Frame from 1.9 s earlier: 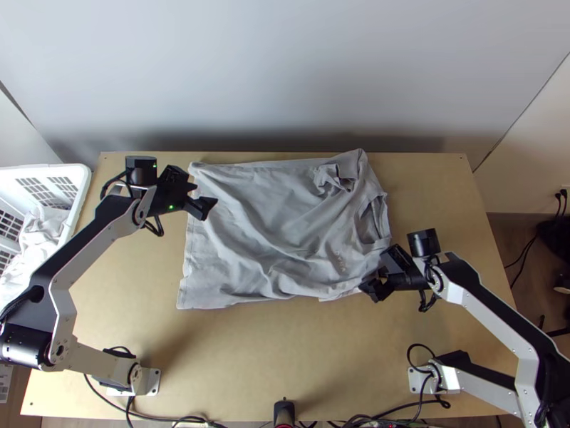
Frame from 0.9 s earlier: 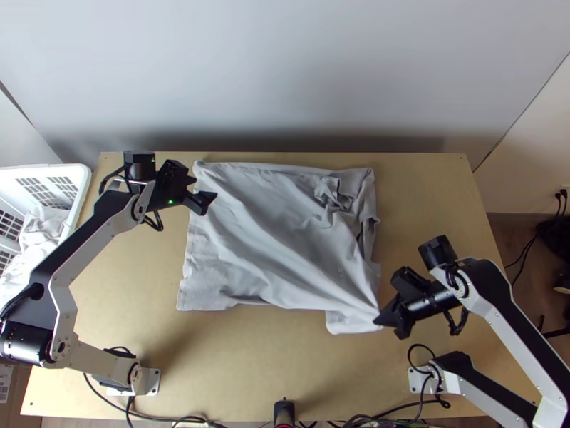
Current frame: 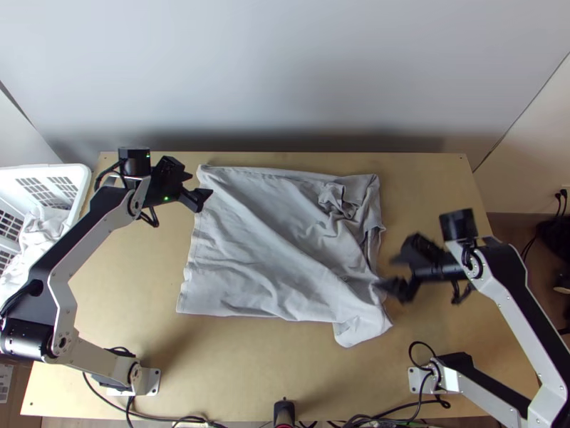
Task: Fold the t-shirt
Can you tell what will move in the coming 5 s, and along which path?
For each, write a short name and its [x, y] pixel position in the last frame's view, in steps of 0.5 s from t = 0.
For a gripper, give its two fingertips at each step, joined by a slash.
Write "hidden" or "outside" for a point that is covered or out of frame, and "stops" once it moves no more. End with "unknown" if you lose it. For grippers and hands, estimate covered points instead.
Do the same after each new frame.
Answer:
robot's left gripper: [192, 177]/[213, 194] [197, 176]/[218, 193] [200, 178]/[221, 195] [202, 182]/[222, 200] [198, 181]/[219, 200] [198, 182]/[218, 201] [203, 189]/[223, 208] [207, 192]/[226, 212] [209, 193]/[229, 213] [207, 194]/[227, 215] [205, 194]/[225, 215]
robot's right gripper: [372, 292]/[387, 266] [344, 231]/[365, 212] [329, 220]/[346, 204] [329, 207]/[337, 201] [331, 201]/[332, 200] [339, 176]/[340, 176] [340, 150]/[341, 150] [342, 137]/[342, 136] [334, 142]/[355, 125] [346, 130]/[374, 118] [356, 153]/[382, 147]

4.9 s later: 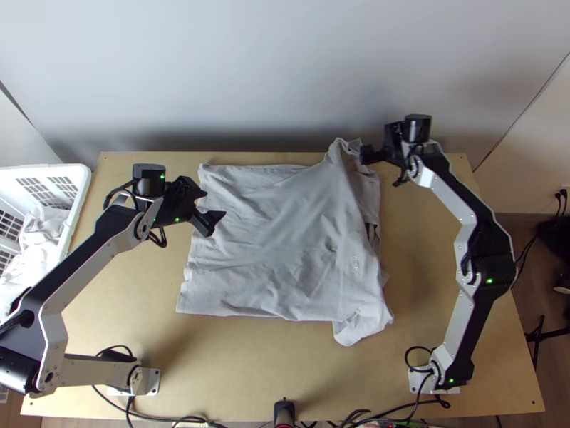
robot's left gripper: [206, 195]/[226, 216] [181, 178]/[205, 190] [186, 165]/[209, 170] [194, 167]/[216, 172] [197, 168]/[219, 173] [206, 170]/[227, 178] [194, 170]/[216, 177] [195, 171]/[214, 178] [210, 173]/[210, 173] [206, 167]/[206, 167] [204, 165]/[204, 165]
robot's right gripper: [355, 147]/[382, 140] [360, 157]/[384, 153] [358, 162]/[381, 158] [353, 170]/[375, 167] [349, 170]/[370, 166] [347, 168]/[369, 164] [346, 167]/[367, 163] [345, 167]/[365, 163] [355, 164]/[356, 164] [363, 154]/[364, 154] [372, 151]/[372, 151]

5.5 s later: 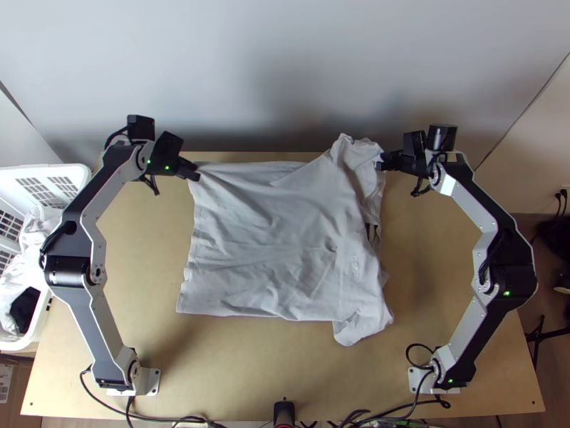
light gray t-shirt: [288, 241] [288, 243] [288, 246] [288, 252] [288, 259] [288, 261] stops
robot's left gripper: [196, 168]/[196, 168] [189, 170]/[189, 170] [189, 176]/[189, 176] [186, 191]/[186, 191] [189, 206]/[189, 206] [190, 225]/[190, 225] [191, 241]/[191, 241] [190, 250]/[190, 250] [182, 250]/[182, 250] [174, 242]/[190, 259] [176, 240]/[192, 260]
robot's right gripper: [378, 152]/[378, 152] [385, 154]/[385, 154] [388, 157]/[388, 157] [392, 170]/[392, 170] [385, 194]/[385, 194] [379, 215]/[379, 215] [374, 239]/[374, 238] [381, 252]/[381, 252] [383, 263]/[383, 263] [374, 271]/[395, 254] [368, 263]/[391, 247]

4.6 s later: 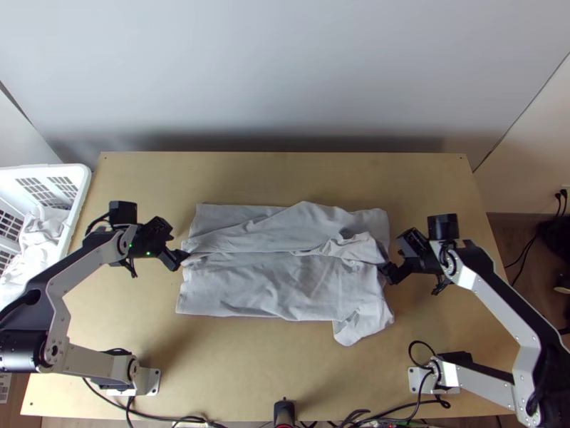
light gray t-shirt: [288, 265] [288, 265] [288, 265] [288, 265] [288, 265] [288, 264] [287, 263] [288, 259] [288, 254] [289, 249] [289, 242]
robot's left gripper: [173, 240]/[190, 258] [178, 246]/[194, 266] [175, 291]/[187, 314] [173, 308]/[183, 331] [181, 299]/[192, 322] [186, 306]/[188, 310] [186, 303]/[186, 303] [182, 297]/[182, 297] [177, 278]/[177, 278] [174, 264]/[174, 264] [177, 249]/[177, 249]
robot's right gripper: [375, 268]/[397, 251] [365, 267]/[388, 253] [363, 298]/[386, 292] [368, 323]/[390, 315] [365, 335]/[386, 323] [362, 338]/[376, 327] [367, 325]/[367, 325] [368, 309]/[368, 309] [379, 285]/[379, 285] [390, 260]/[390, 260] [388, 238]/[388, 238]

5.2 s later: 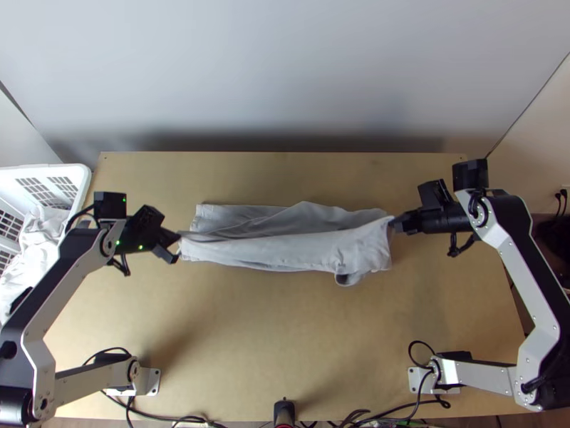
robot's left gripper: [179, 240]/[179, 240] [181, 216]/[181, 216] [184, 216]/[184, 216] [188, 228]/[188, 228] [186, 231]/[186, 231] [183, 231]/[183, 231] stops
robot's right gripper: [386, 224]/[386, 224] [384, 203]/[384, 203] [380, 202]/[380, 202] [376, 211]/[376, 211] [374, 225]/[374, 225] [368, 211]/[393, 204] [355, 228]/[378, 232] [324, 275]/[344, 276] [310, 251]/[327, 238] [315, 237]/[334, 223] [321, 237]/[330, 233]

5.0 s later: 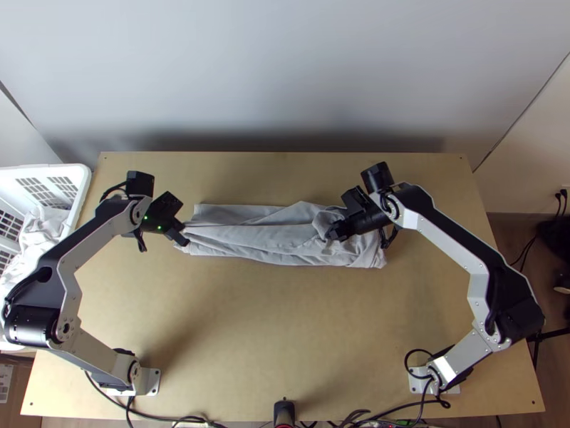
robot's left gripper: [182, 229]/[182, 229] [183, 230]/[183, 230] [184, 230]/[184, 230] [188, 229]/[188, 229] [200, 228]/[200, 228] [188, 218]/[206, 232] [178, 218]/[199, 233] [165, 233]/[186, 245] [166, 237]/[186, 244] [175, 234]/[192, 239] [184, 231]/[198, 234]
robot's right gripper: [321, 237]/[330, 233] [318, 246]/[321, 244] [322, 230]/[322, 230] [330, 213]/[330, 213] [330, 210]/[330, 210] [323, 210]/[347, 204] [300, 222]/[323, 215] [269, 246]/[289, 236] [261, 252]/[280, 239] [265, 253]/[283, 241] [266, 256]/[284, 243]

